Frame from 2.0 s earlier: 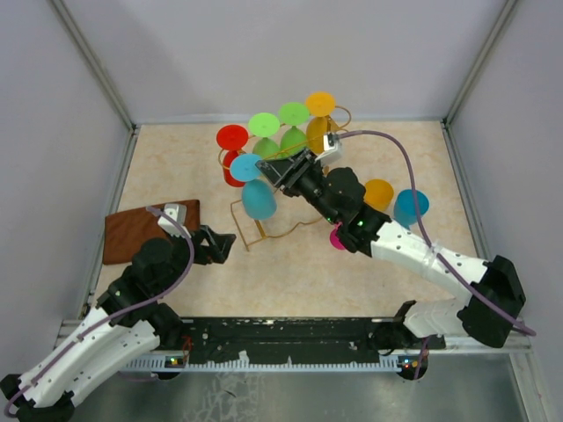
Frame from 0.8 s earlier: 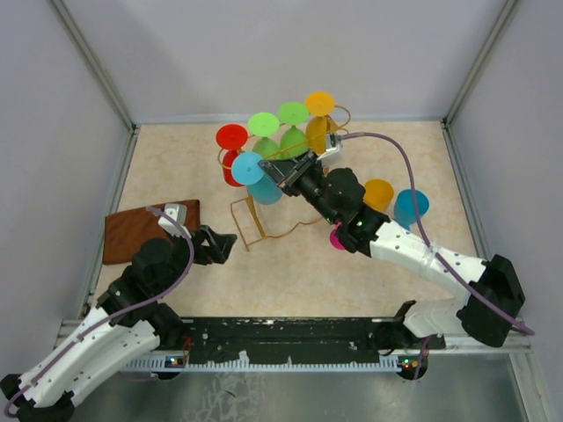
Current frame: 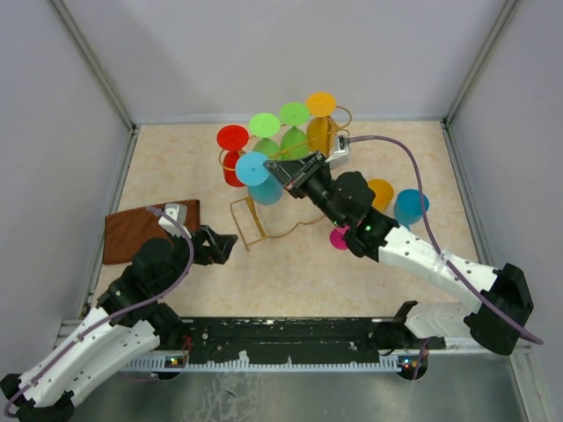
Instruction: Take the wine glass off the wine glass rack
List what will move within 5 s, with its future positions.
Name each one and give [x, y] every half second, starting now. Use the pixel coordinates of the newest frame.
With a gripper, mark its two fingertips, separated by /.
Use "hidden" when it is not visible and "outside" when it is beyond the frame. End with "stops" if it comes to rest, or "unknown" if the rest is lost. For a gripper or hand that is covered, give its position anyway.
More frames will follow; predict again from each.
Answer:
light blue wine glass: [261, 182] [262, 184] [260, 187] [269, 193] [282, 201] [287, 201] [278, 206] [272, 211] [271, 213] stops
robot's left gripper: [209, 232]/[235, 235] [211, 233]/[236, 235] [211, 234]/[236, 236] [210, 234]/[235, 236] [214, 231]/[236, 236] [239, 229]/[249, 245] [254, 232]/[258, 245] [263, 237]/[264, 243] [266, 243]/[266, 243] [266, 244]/[266, 246] [268, 244]/[268, 249]
robot's right gripper: [266, 163]/[266, 163] [267, 165]/[267, 165] [265, 167]/[265, 167] [266, 172]/[266, 172] [281, 197]/[281, 197] [287, 207]/[287, 206] [278, 213]/[278, 213] [274, 219]/[274, 219] [273, 221]/[273, 221] stops

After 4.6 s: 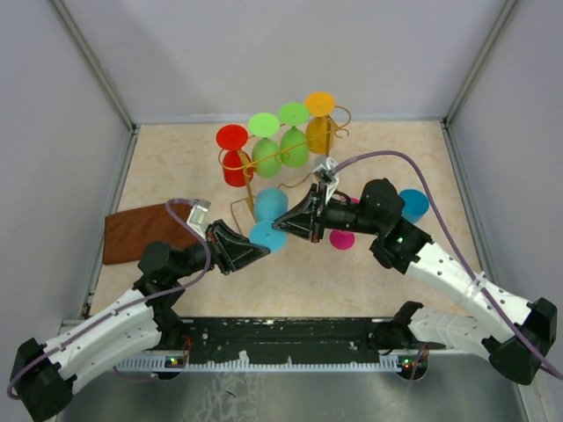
light blue wine glass: [270, 215] [270, 218] [270, 223] [275, 238] [278, 251] [275, 255] [273, 257] [273, 259] [275, 262] [275, 257] [279, 248]
robot's left gripper: [268, 246]/[268, 247] [269, 244]/[269, 248] [268, 246]/[268, 246] [265, 258]/[265, 258] [261, 290]/[261, 290] [255, 298]/[255, 298] [254, 301]/[254, 301] [251, 302]/[251, 302] [251, 302]/[251, 302] [255, 279]/[252, 303] [251, 261]/[251, 301]
robot's right gripper: [273, 223]/[273, 222] [271, 225]/[271, 224] [270, 228]/[270, 228] [272, 234]/[278, 218] [307, 192]/[326, 182] [298, 229]/[299, 212] [284, 246]/[282, 233] [284, 245]/[282, 238] [286, 248]/[286, 247] stops

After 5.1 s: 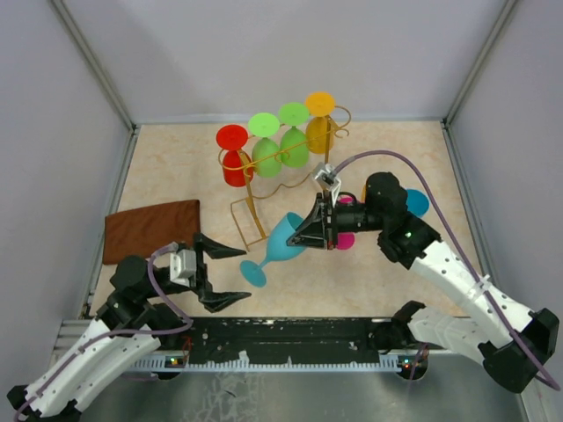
light blue wine glass: [281, 246] [328, 253] [356, 247] [378, 238] [389, 235] stops
robot's left gripper: [246, 253]/[251, 291] [233, 239]/[246, 274] [234, 239]/[247, 273] [234, 239]/[247, 274] [234, 240]/[247, 274] [235, 240]/[248, 274] [235, 240]/[248, 273] [232, 231]/[251, 254] [219, 224]/[243, 231] stops
robot's right gripper: [287, 241]/[287, 240] [322, 247]/[322, 247] [359, 232]/[360, 232] [385, 220]/[385, 220] [382, 222]/[382, 222] [371, 223]/[379, 223] [366, 200]/[390, 200] [377, 170]/[405, 176] [392, 134]/[425, 145] [364, 81]/[387, 89] [338, 89]/[349, 95]

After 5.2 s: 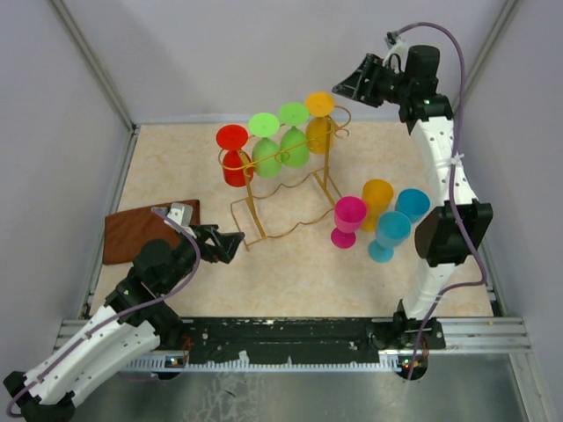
orange wine glass: [320, 127] [320, 127] [321, 123] [323, 116] [327, 109] [324, 109] [323, 103] [338, 96] [360, 110] [357, 151] [350, 194]
robot's left gripper: [218, 226]/[242, 232] [217, 228]/[242, 235] [215, 227]/[240, 234] [215, 227]/[240, 234] [215, 228]/[240, 234] [215, 228]/[239, 234] [213, 228]/[238, 235] [213, 229]/[237, 235] [211, 228]/[235, 234] [215, 232]/[237, 236] [226, 240]/[243, 246]
robot's right gripper: [332, 91]/[344, 95] [318, 99]/[327, 100] [321, 101]/[324, 101] [322, 94]/[322, 95] [323, 91]/[323, 91] [322, 90]/[323, 90] [328, 84]/[328, 84] [333, 79]/[333, 80] [385, 87]/[385, 87] [392, 141]/[392, 141] [354, 203]/[354, 203]

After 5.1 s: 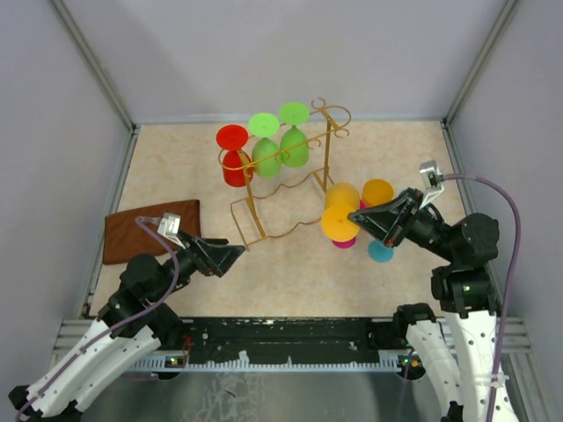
orange wine glass: [342, 207] [311, 232] [294, 246] [290, 238] [288, 237] [287, 239] [287, 241] [283, 245] [277, 249] [282, 260] [285, 271]
robot's left gripper: [228, 240]/[243, 246] [239, 242]/[248, 252] [252, 251]/[257, 262] [267, 259]/[271, 266] [281, 261]/[284, 268] [285, 257]/[286, 261] [287, 261]/[288, 263] [284, 266]/[284, 266] [274, 283]/[274, 283] [273, 301]/[273, 301] [271, 315]/[271, 315]
robot's right gripper: [350, 212]/[350, 212] [315, 250]/[315, 250] [293, 249]/[293, 249] [294, 241]/[294, 241] [292, 242]/[292, 241] [292, 245]/[292, 244] [292, 248]/[292, 247] [291, 252]/[294, 246] [300, 238]/[315, 230] [299, 234]/[317, 225] [293, 247]/[299, 240]

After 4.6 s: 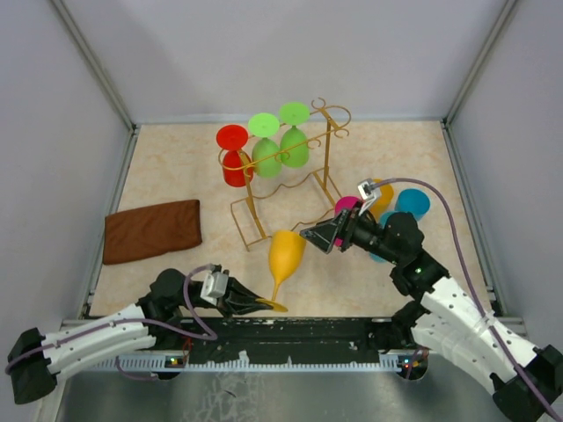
orange wine glass: [284, 264] [286, 274] [289, 282] [293, 286] [296, 281] [297, 270] [306, 265] [320, 256] [325, 245] [328, 241] [329, 240]
robot's left gripper: [273, 306]/[273, 306] [271, 316]/[271, 316] [269, 320]/[269, 320] [270, 318]/[270, 318] [273, 299]/[272, 309] [263, 278]/[269, 308] [249, 262]/[265, 286] [224, 250]/[246, 257] [225, 252]/[247, 258] stops
robot's right gripper: [301, 231]/[315, 224] [295, 255]/[298, 247] [301, 268]/[299, 263] [306, 273]/[306, 273] [305, 265]/[305, 265] [302, 260]/[302, 260] [307, 252]/[307, 252] [310, 248]/[311, 248] [311, 241]/[312, 241] stops

